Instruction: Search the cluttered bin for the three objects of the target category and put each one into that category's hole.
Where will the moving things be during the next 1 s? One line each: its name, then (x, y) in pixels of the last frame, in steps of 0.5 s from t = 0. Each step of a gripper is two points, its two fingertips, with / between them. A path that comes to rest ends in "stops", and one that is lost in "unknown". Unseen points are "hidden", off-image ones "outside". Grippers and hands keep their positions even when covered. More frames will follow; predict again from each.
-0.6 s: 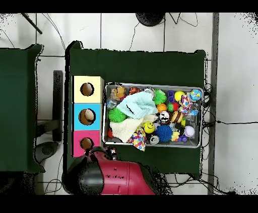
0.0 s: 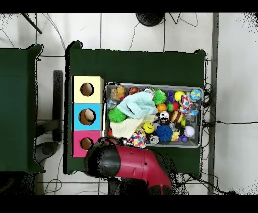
gripper: (112, 138)/(121, 138) (119, 136)/(128, 136) (122, 135)/(131, 136)

